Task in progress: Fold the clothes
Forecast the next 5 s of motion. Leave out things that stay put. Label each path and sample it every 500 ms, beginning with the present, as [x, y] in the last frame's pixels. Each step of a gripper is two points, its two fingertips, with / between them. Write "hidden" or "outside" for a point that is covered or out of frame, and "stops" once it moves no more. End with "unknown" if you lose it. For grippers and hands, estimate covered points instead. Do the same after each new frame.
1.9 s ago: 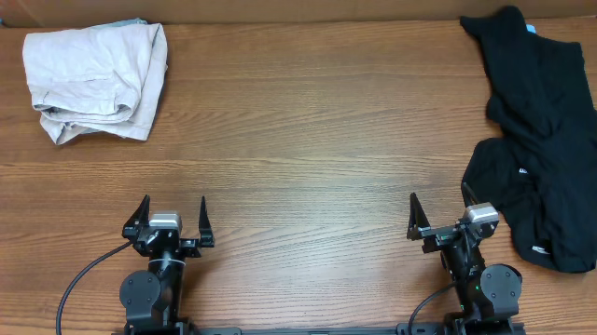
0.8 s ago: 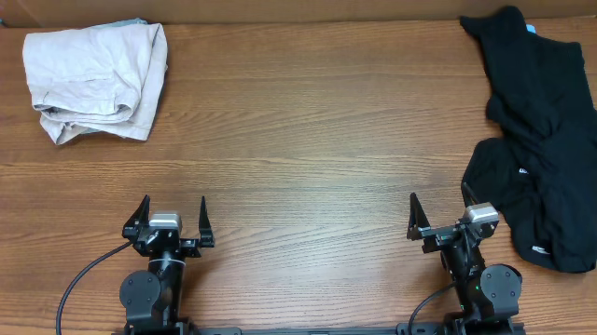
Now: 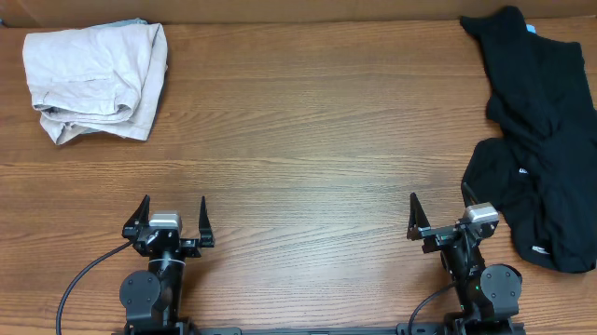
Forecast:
robot's left gripper: [150, 197]/[201, 197] [150, 197]/[201, 197] [150, 197]/[201, 197] [150, 197]/[201, 197] [150, 197]/[201, 197] [150, 197]/[201, 197] [147, 197]/[199, 197] [160, 194]/[210, 197] [150, 178]/[205, 184] [163, 135]/[215, 144] [170, 126]/[218, 135]
robot's right gripper: [411, 196]/[460, 186] [411, 196]/[460, 186] [411, 196]/[460, 186] [411, 196]/[460, 186] [411, 196]/[460, 186] [411, 196]/[460, 186] [418, 194]/[469, 186] [418, 190]/[470, 180] [439, 195]/[502, 181] [449, 180]/[514, 167] [419, 145]/[472, 138]

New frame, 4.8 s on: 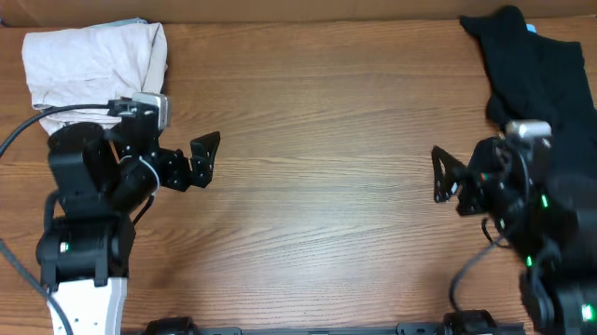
black t-shirt: [547, 130] [547, 130] [547, 130] [547, 130] [547, 130] [547, 130] [547, 130] [545, 130] [543, 128] [481, 114] [364, 158]
robot's left gripper: [165, 125]/[216, 134] [177, 134]/[223, 140] [178, 135]/[223, 140] [172, 134]/[218, 139] [177, 137]/[221, 140] [177, 136]/[221, 139] [177, 135]/[221, 139] [176, 133]/[220, 136] [172, 118]/[216, 122] [115, 68]/[174, 70] [98, 72]/[160, 71]
robot's right gripper: [431, 155]/[488, 146] [402, 146]/[450, 140] [393, 149]/[437, 147] [488, 128]/[531, 152] [572, 176]/[592, 219] [590, 197]/[595, 237] outside [587, 222]/[588, 239] [540, 178]/[540, 178] [382, 125]/[382, 125] [283, 201]/[288, 200]

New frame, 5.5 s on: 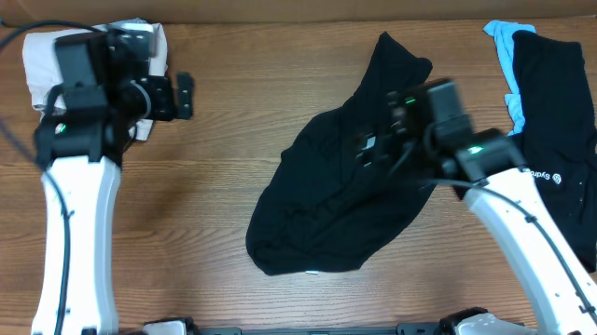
black t-shirt: [340, 181] [343, 181] [346, 181] [347, 181] [347, 181] [337, 167] [308, 168] [280, 169] [292, 175] [307, 181] [311, 186]
robot's left gripper: [148, 82]/[198, 84] [287, 125]/[316, 148] [305, 143]/[327, 169] [285, 126]/[310, 147] [299, 147]/[300, 148] [236, 99]/[237, 99] [137, 111]/[169, 107] [154, 112]/[193, 106] [169, 109]/[208, 106] [203, 114]/[241, 114] [237, 117]/[272, 126]
robot's right gripper: [358, 145]/[393, 154] [418, 132]/[453, 149] [441, 134]/[476, 154] [441, 135]/[476, 154] [441, 134]/[476, 154] [442, 132]/[476, 151] [428, 123]/[458, 139] [378, 149]/[404, 156] [393, 163]/[393, 163] [448, 204]/[448, 204] [452, 210]/[452, 210]

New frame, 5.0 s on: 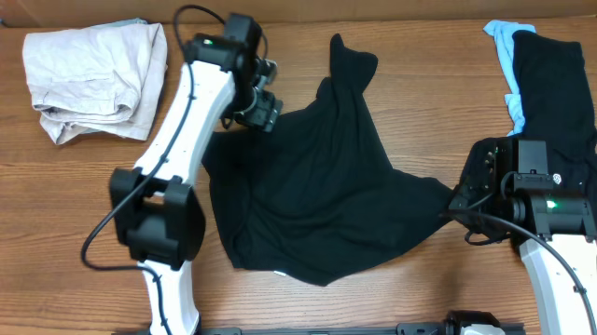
black t-shirt: [311, 186] [311, 186] [311, 185] [309, 183] [320, 178] [343, 175] [354, 177] [353, 173] [353, 155] [336, 144] [296, 144]
robot's left gripper: [237, 117]/[272, 126] [234, 142]/[263, 148] [245, 138]/[251, 139] [224, 139]/[224, 139] [215, 123]/[228, 124] [232, 127]/[250, 131] [266, 135]/[290, 146] [268, 152]/[279, 157] [224, 140]/[224, 141] [170, 75]/[170, 75] [12, 21]/[13, 21]
robot's right gripper: [452, 210]/[452, 210] [451, 198]/[451, 199] [449, 194]/[449, 195] [449, 188]/[450, 188] [455, 168]/[455, 168] [497, 168]/[497, 168] [492, 171]/[492, 171] [491, 172]/[491, 172] [491, 173]/[491, 173] [515, 137]/[515, 138] [585, 112]/[585, 112]

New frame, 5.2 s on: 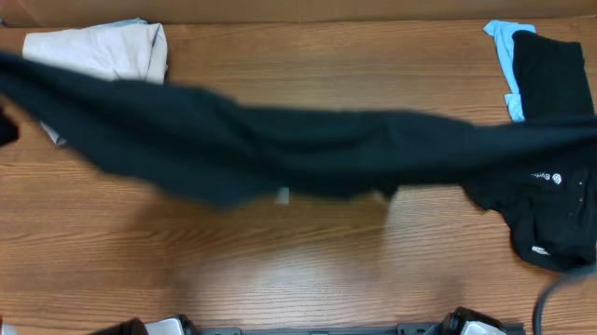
black t-shirt: [280, 144] [303, 171] [311, 78] [312, 67] [311, 102] [310, 111] stops
robot's left gripper: outside outside outside [90, 5]/[90, 5] [142, 79]/[142, 79] [132, 95]/[164, 87] [80, 63]/[141, 50] [68, 64]/[133, 50] [79, 63]/[141, 50] [96, 67]/[152, 54] [97, 65]/[153, 53]
robot's right gripper: outside outside outside [536, 17]/[536, 17] [478, 142]/[480, 143] [459, 146]/[486, 163] [393, 143]/[426, 148] [324, 196]/[347, 195] [324, 199]/[341, 196] [335, 220]/[352, 218] [329, 197]/[347, 196]

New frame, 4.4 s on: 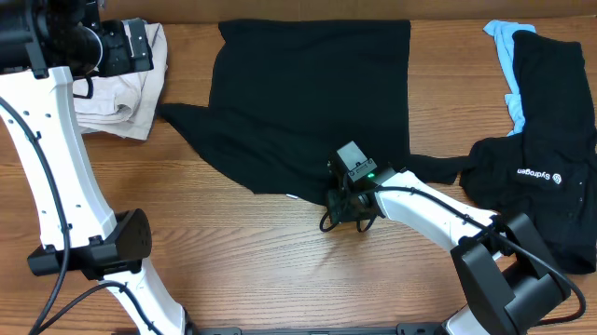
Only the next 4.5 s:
black t-shirt: [310, 111] [310, 110] [310, 110] [310, 110] [310, 110] [314, 122] [317, 130] stops
robot's left gripper: [94, 66]/[151, 53] [97, 66]/[152, 53] [99, 62]/[155, 50] [99, 61]/[155, 49] [99, 61]/[155, 49] [100, 61]/[156, 50] [149, 54]/[200, 54] [215, 34]/[255, 43] [249, 78]/[284, 91] [230, 108]/[267, 119]
robot's right gripper: [332, 215]/[349, 213] [329, 198]/[348, 196] [339, 197]/[340, 197] [331, 196]/[352, 195] [328, 186]/[348, 184] [345, 214]/[370, 215] [388, 231]/[416, 240] [389, 201]/[421, 212] [385, 190]/[418, 199] [379, 195]/[413, 206]

